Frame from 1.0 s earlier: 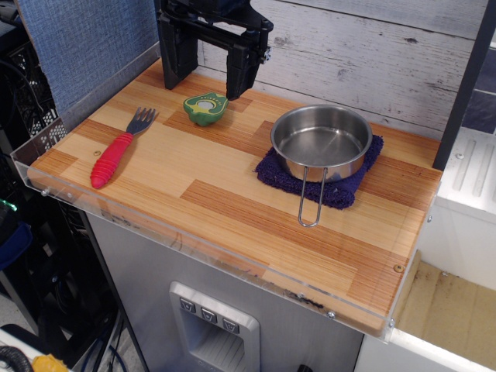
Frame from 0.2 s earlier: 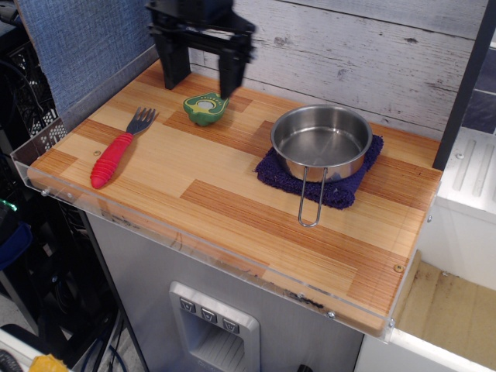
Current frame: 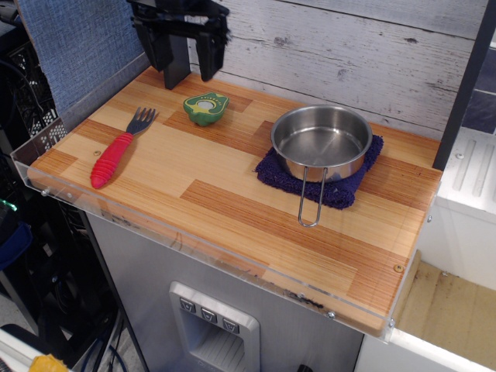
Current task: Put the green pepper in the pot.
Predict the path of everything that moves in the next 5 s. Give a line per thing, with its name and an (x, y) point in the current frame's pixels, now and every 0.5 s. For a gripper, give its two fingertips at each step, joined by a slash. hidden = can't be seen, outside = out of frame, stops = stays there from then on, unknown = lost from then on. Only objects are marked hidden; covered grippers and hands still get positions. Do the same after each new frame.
green toy pepper half: (205, 109) (205, 109) (205, 109) (210, 108) (215, 106) (217, 105) (220, 88) (237, 57) (295, 99) (309, 123) (323, 147)
black robot gripper: (160, 69)/(207, 80) (159, 66)/(204, 72) (188, 83)/(232, 91) (185, 116)/(229, 126) (193, 127)/(226, 135) (205, 130)/(216, 133) (207, 117)/(214, 119) (224, 89)/(231, 91) (272, 129)/(280, 133) (260, 136)/(282, 144) (249, 143)/(284, 156)

